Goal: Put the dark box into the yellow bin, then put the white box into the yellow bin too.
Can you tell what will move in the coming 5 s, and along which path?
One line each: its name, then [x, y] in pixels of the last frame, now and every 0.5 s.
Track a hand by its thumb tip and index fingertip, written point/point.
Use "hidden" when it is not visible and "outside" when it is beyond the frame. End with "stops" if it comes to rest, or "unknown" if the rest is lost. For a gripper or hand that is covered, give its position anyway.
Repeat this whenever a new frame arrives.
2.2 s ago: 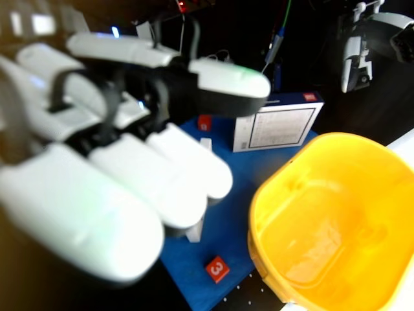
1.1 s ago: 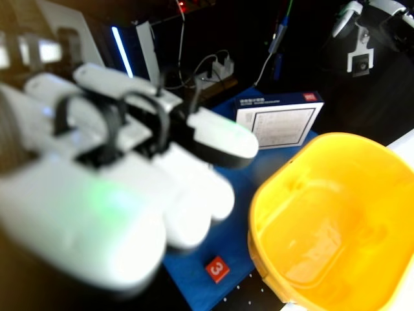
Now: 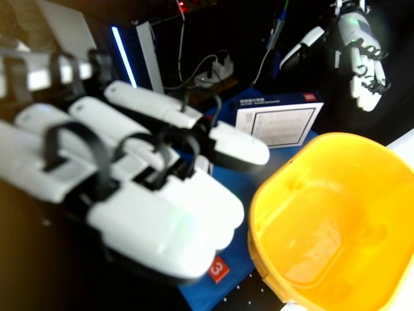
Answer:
dark blue box with white back: [278, 122] [278, 122] [277, 124] [277, 125] [274, 122] [272, 100] [277, 78] [284, 56] [314, 56] [354, 64] [348, 116]
left robot hand: [149, 191]/[267, 157] [146, 191]/[265, 161] [143, 196]/[260, 168] [140, 200]/[256, 176] [133, 204]/[248, 183] [133, 207]/[248, 185] [135, 207]/[251, 186] [137, 207]/[254, 186] [149, 200]/[263, 179] [169, 188]/[277, 168] [172, 187]/[276, 170]
right robot hand: [281, 68]/[355, 97] [270, 79]/[329, 114] [280, 87]/[314, 120] [289, 96]/[300, 126] [290, 92]/[294, 123] [294, 67]/[293, 98] [301, 38]/[301, 65] [307, 10]/[310, 31] [339, 1]/[344, 17] [382, 0]/[388, 12] [366, 26]/[397, 31]

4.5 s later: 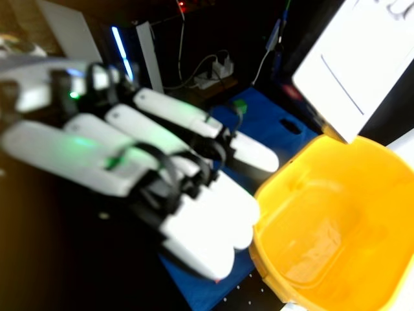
dark blue box with white back: [354, 64] [348, 116] [342, 169] [337, 211] stops
slim white box: hidden hidden hidden hidden hidden [199, 190] [199, 190] [199, 190] [201, 190] [206, 191] [208, 193]
left robot hand: [169, 188]/[277, 168] [172, 187]/[276, 170] [175, 186]/[275, 172] [177, 185]/[272, 174] [174, 185]/[259, 176] [171, 185]/[247, 179] [169, 186]/[239, 182] [172, 190]/[229, 189] [183, 198]/[218, 202] [187, 200]/[218, 208] [188, 201]/[217, 210]
right robot hand: [382, 0]/[388, 12] [366, 26]/[397, 31] [350, 53]/[407, 50] [337, 75]/[413, 66] [335, 78]/[413, 71] [333, 79]/[413, 75] [334, 77]/[413, 75] [336, 76]/[413, 75] [333, 75]/[413, 77] [332, 76]/[413, 79] [330, 80]/[413, 84]

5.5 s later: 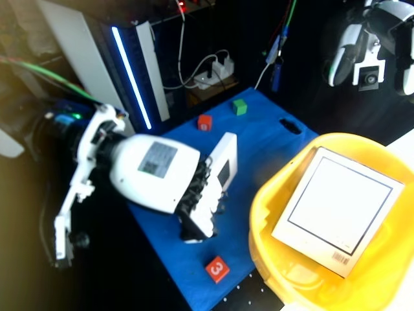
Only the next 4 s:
slim white box: [210, 184] [220, 172] [233, 163] [246, 153] [257, 156] [268, 174] [285, 233] [291, 272] [291, 272]
left robot hand: [184, 194]/[224, 200] [190, 194]/[237, 186] [199, 184]/[255, 171] [209, 173]/[273, 156] [212, 179]/[291, 154] [217, 190]/[310, 165] [235, 220]/[343, 183] [284, 181]/[405, 142] [259, 167]/[387, 132]
right robot hand: [332, 86]/[408, 94] [332, 94]/[405, 105] [329, 99]/[399, 114] [325, 104]/[393, 122] [320, 103]/[395, 122] [314, 97]/[399, 117] [301, 100]/[378, 114] [292, 102]/[364, 122] [301, 103]/[381, 123]

